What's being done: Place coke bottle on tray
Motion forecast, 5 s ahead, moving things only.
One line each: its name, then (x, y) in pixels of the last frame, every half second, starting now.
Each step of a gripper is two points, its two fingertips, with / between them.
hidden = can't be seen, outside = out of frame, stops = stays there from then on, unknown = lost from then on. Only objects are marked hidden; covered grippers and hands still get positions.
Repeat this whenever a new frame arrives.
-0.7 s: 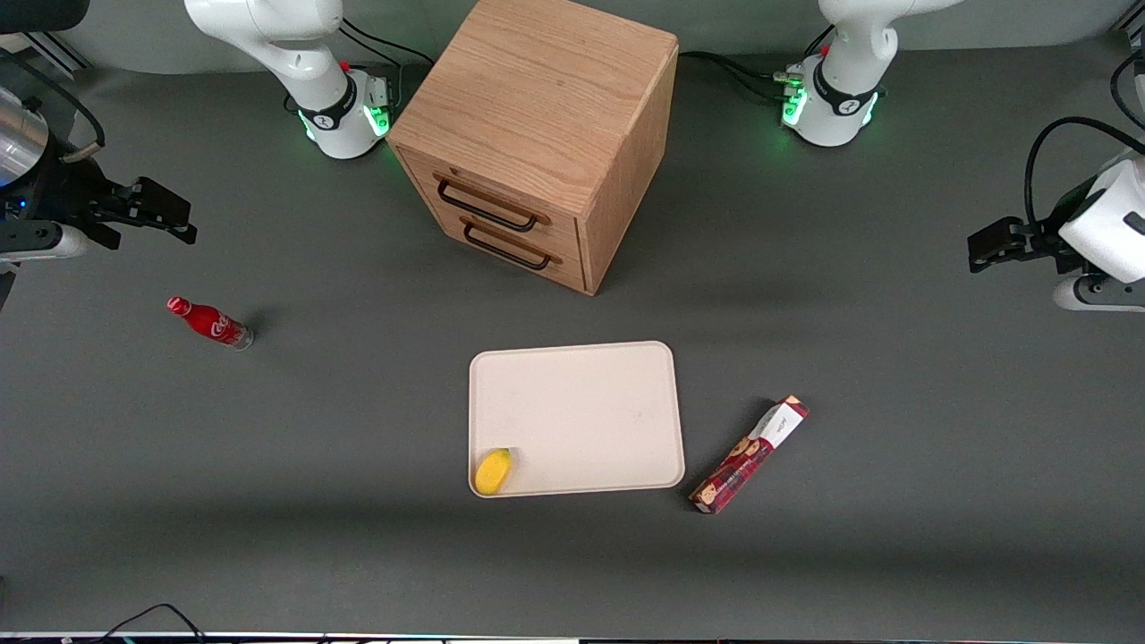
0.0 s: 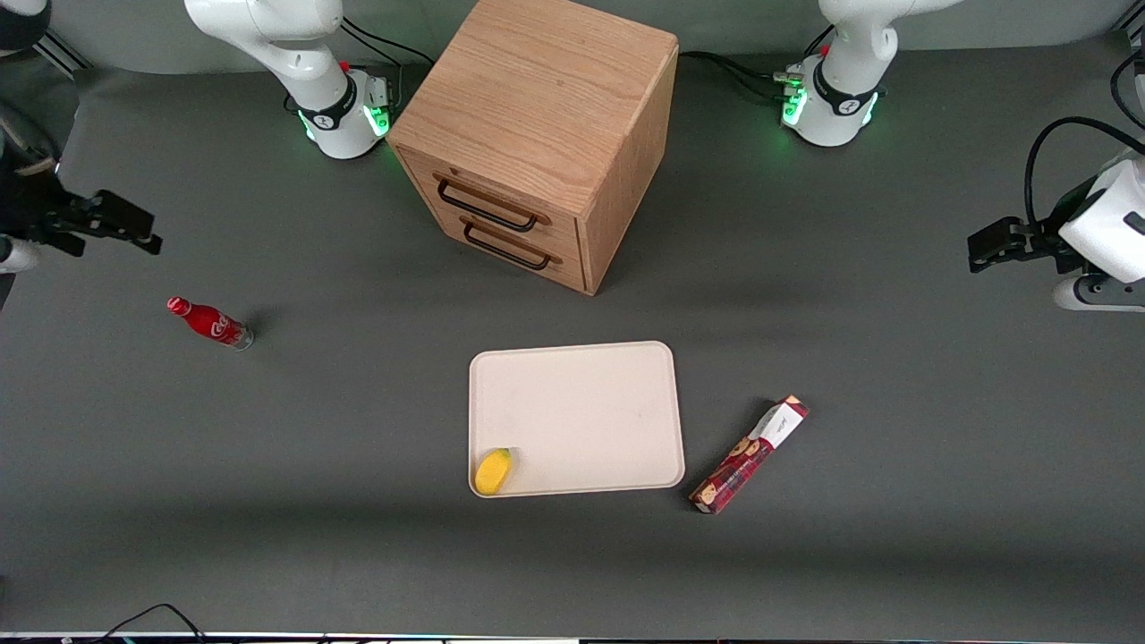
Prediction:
red coke bottle: (213, 324) (213, 324) (213, 324) (213, 324) (207, 323) (187, 321) (236, 328) (413, 354) (487, 382) (499, 385) (499, 385)
gripper: (89, 251)/(158, 249) (92, 309)/(151, 304) (162, 311)/(212, 308) (175, 311)/(214, 307) (186, 312)/(204, 310) (129, 311)/(150, 307) (182, 297)/(206, 292) (393, 335)/(414, 340) (475, 369)/(493, 376) (483, 370)/(502, 377) (412, 356)/(468, 374)

